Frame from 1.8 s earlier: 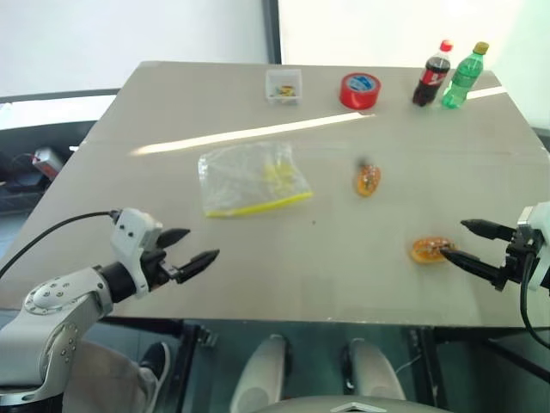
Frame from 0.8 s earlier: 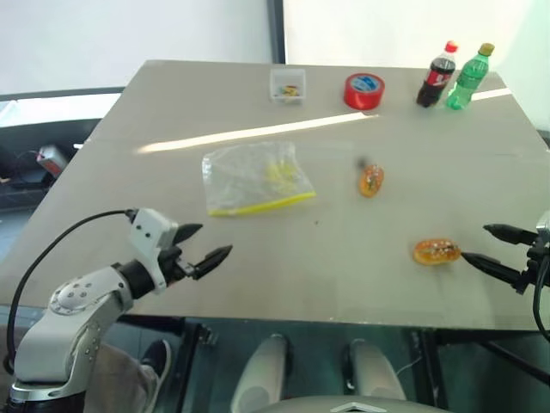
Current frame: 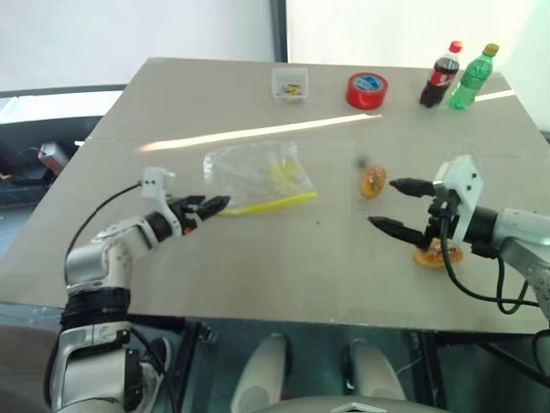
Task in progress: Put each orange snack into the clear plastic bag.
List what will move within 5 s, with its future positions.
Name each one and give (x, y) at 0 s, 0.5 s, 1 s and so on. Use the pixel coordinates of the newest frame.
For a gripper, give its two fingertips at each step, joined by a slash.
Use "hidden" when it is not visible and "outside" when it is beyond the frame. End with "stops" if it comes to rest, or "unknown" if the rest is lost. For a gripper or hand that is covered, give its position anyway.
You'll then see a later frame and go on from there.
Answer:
clear plastic bag with yellow zipper: (259, 179) (264, 179) (270, 188) (276, 200) (282, 197) (286, 176) (288, 169) (287, 169) (289, 165) (292, 164) (298, 166)
orange bread snack: (373, 182) (373, 182) (371, 181) (368, 180) (366, 179) (365, 179) (363, 179) (363, 179) hidden hidden (359, 178)
orange bread snack: (438, 253) (438, 253) (435, 252) (432, 250) (430, 250) (430, 250) (430, 250) (430, 250) (430, 250) hidden (425, 245)
left gripper: (206, 197)/(230, 197) (238, 188)/(247, 189) (252, 198)/(258, 199) (263, 211)/(267, 213) (254, 201)/(265, 206) (248, 172)/(267, 189) (268, 172)/(280, 200) (260, 183)/(268, 210) (261, 185)/(266, 195) (266, 186)/(270, 189) (274, 186)/(278, 189)
right gripper: (389, 182)/(368, 219) (374, 189)/(351, 224) (356, 190)/(341, 215) (336, 189)/(332, 202) (327, 180)/(328, 185) (328, 164)/(329, 168) (326, 161)/(327, 165) (326, 161)/(327, 165) (346, 157)/(335, 173) (346, 157)/(328, 175) (324, 164)/(315, 174)

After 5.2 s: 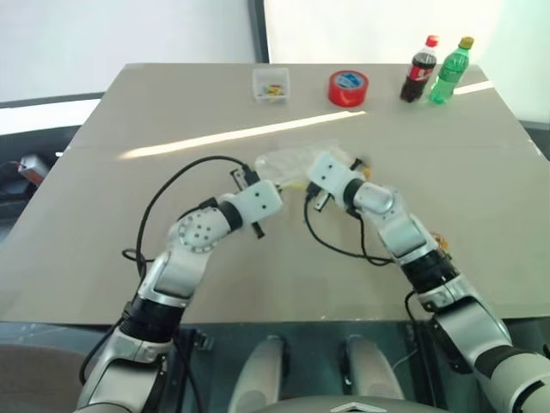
clear plastic bag with yellow zipper: (302, 168) (294, 163) (286, 157) (285, 155) (285, 153) (286, 153) (290, 154) (290, 155) (290, 152) (297, 151) (299, 151)
orange bread snack: (359, 178) (360, 178) hidden hidden (351, 164) (339, 166) (315, 166) (345, 169) (340, 162) (313, 159) (327, 163)
left gripper: (278, 186)/(281, 189) (269, 178)/(272, 181) (260, 169)/(263, 173) (259, 169)/(263, 173) (259, 169)/(262, 173) (261, 170)/(265, 174) (268, 172)/(272, 176) (283, 177)/(286, 181) (284, 176)/(288, 179) (297, 177)/(299, 180) (299, 178)/(302, 181)
right gripper: (314, 168)/(310, 173) (319, 156)/(307, 179) (336, 150)/(310, 182) (344, 150)/(324, 176) (351, 150)/(337, 171) (341, 154)/(333, 169) (315, 161)/(313, 167) (345, 163)/(343, 169) (339, 154)/(337, 159) (310, 151)/(307, 157) (327, 152)/(324, 158)

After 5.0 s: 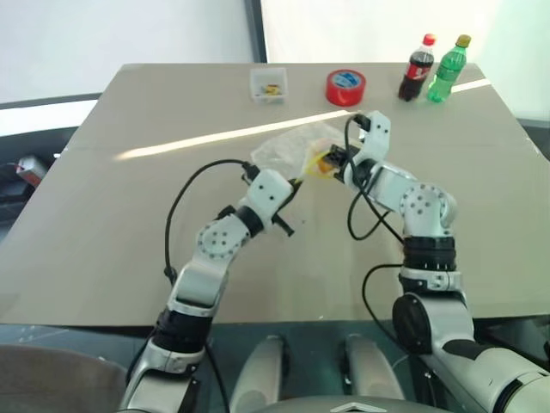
clear plastic bag with yellow zipper: (299, 151) (308, 158) (313, 157) (315, 157) (315, 157) (316, 159) (315, 160) (319, 160) (319, 160) (324, 159) (357, 151)
orange bread snack: (327, 163) (313, 166) (307, 166) (310, 165) (309, 166) (308, 167) (305, 167) (303, 168) (303, 168) (310, 168) (344, 168)
orange bread snack: hidden (425, 246) (431, 249) (436, 250) (425, 242) (383, 195) (356, 175) (325, 161) (323, 161) (332, 160) (364, 153)
left gripper: (299, 178)/(302, 181) (299, 179)/(302, 182) (290, 169)/(294, 172) (291, 169)/(295, 172) (291, 169)/(295, 172) (295, 171)/(298, 173) (297, 171)/(300, 174) (298, 171)/(302, 174) (297, 170)/(301, 173) (301, 166)/(304, 169) (318, 147)/(321, 151)
right gripper: (327, 152)/(324, 158) (310, 151)/(307, 157) (418, 188)/(398, 219) (433, 225)/(426, 262) (434, 233)/(429, 250) (391, 178)/(386, 203) (364, 146)/(358, 180) (357, 110)/(347, 152) (383, 135)/(375, 167) (369, 144)/(369, 149) (407, 116)/(407, 120)

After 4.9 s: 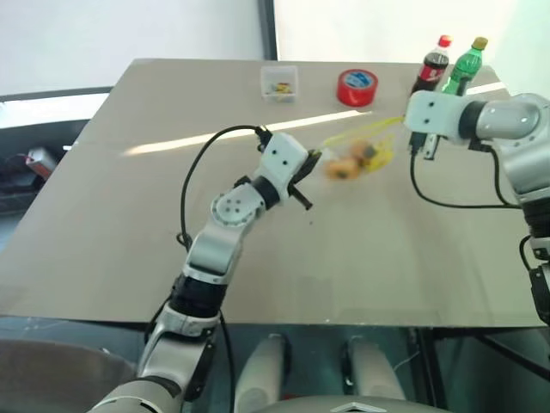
clear plastic bag with yellow zipper: (357, 151) (358, 153) (350, 170) stops
orange bread snack: (342, 169) (345, 167) (327, 177) stops
orange bread snack: (362, 154) (365, 154) (346, 170) (348, 171) hidden hidden hidden hidden hidden hidden hidden
left gripper: (318, 150)/(321, 153) (317, 142)/(321, 146) (317, 156)/(321, 159) (318, 158)/(321, 162) (316, 158)/(320, 161) (315, 158)/(318, 161) (315, 158)/(319, 161) (316, 159)/(320, 162) (317, 160)/(321, 163) stops
right gripper: (405, 116)/(405, 120) (412, 119)/(411, 128) (389, 137)/(385, 165) (336, 141)/(336, 166) (329, 147)/(329, 163) (321, 154)/(322, 160) (320, 155)/(321, 159) (320, 155)/(321, 160) (321, 155)/(321, 160) (321, 149)/(323, 169) (322, 153)/(324, 166)

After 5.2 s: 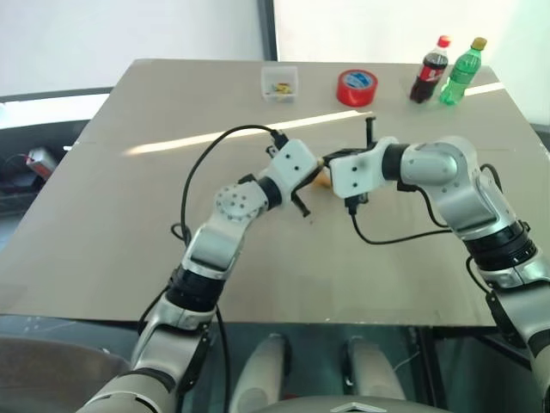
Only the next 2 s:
clear plastic bag with yellow zipper: (352, 169) (354, 169) (356, 168) (357, 168) (365, 135)
orange bread snack: (328, 176) (330, 178) (332, 179) (334, 178) (346, 155)
orange bread snack: hidden (345, 169) (348, 169) (354, 169) (364, 144)
left gripper: (321, 163)/(324, 166) (322, 163)/(326, 167) (325, 162)/(328, 165) (327, 164)/(331, 168) (321, 112)/(324, 116)
right gripper: (323, 157)/(324, 162) (337, 155)/(338, 159) (362, 146)/(363, 151) (407, 145)/(407, 149) (423, 96)/(423, 100)

